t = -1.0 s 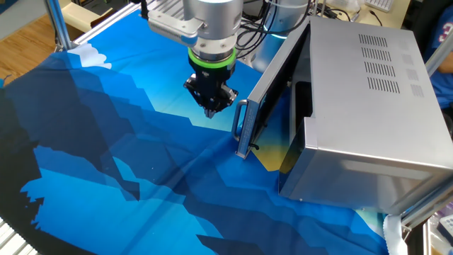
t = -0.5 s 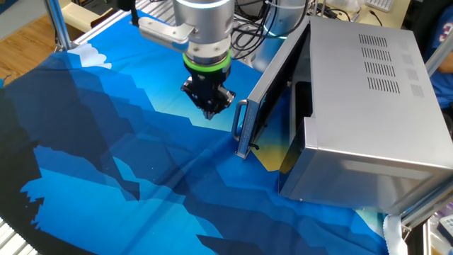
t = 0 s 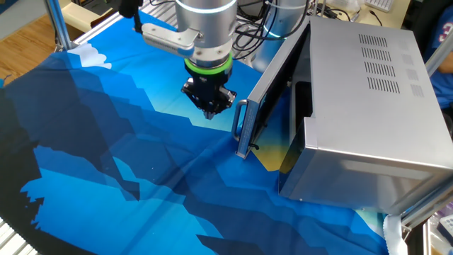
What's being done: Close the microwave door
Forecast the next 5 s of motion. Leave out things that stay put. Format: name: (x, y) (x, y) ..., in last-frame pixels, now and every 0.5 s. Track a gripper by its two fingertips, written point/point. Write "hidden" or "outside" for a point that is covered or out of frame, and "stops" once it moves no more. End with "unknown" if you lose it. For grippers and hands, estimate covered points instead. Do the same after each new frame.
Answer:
silver microwave door with handle: (270, 89) (270, 89) (272, 90) (274, 91) (279, 93) (286, 95) (292, 96) (296, 97) stops
gripper: (211, 115)/(211, 115) (215, 109)/(215, 109) (226, 110)/(226, 110) (239, 112)/(239, 112) (250, 113)/(250, 113) (264, 114)/(264, 114) (280, 112)/(280, 112) (285, 112)/(285, 112) (272, 121)/(272, 121) (246, 127)/(246, 127) (209, 124)/(209, 124)

